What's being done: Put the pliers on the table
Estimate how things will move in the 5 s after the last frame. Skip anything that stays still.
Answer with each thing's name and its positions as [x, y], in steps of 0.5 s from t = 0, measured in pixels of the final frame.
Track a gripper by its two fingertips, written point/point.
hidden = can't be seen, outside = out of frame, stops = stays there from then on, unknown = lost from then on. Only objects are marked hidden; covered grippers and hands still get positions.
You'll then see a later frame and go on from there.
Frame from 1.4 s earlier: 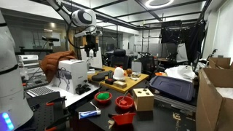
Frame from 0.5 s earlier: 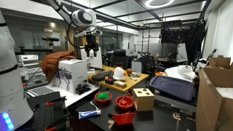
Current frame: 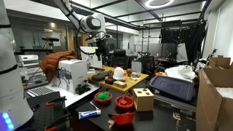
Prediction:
gripper: [106, 61]/[100, 61] [114, 72]/[109, 70] [113, 81]/[110, 76] [107, 93]/[108, 87] [101, 102]/[106, 96] [98, 109]/[105, 103] [105, 114]/[112, 108] [108, 119]/[114, 113] [109, 120]/[114, 114] [109, 120]/[113, 116] [111, 119]/[112, 118]

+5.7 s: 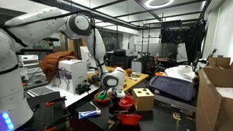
black-handled pliers: [121, 112] [122, 106] [121, 100] [121, 96] [122, 91] [123, 84] [123, 81] [121, 84] [118, 88] [117, 92] [116, 92]
red plastic basket: [130, 119] [131, 123] stops
gripper: [113, 115]/[113, 114] [114, 112]/[115, 111] [114, 106]/[116, 106] [111, 103]/[113, 103] [117, 95]/[118, 95] [121, 87]/[121, 87] [121, 84]/[121, 84] [120, 87]/[119, 87] [119, 89]/[118, 89] [118, 92]/[117, 91] [119, 92]/[116, 91]

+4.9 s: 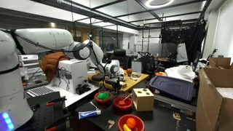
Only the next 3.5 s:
gripper: [118, 92]/[116, 92] [122, 89]/[116, 88] [125, 83]/[119, 82] [125, 79]/[120, 78] [123, 77]/[120, 76] [118, 74]/[114, 73] [108, 71]/[104, 70] [99, 65]/[96, 64]

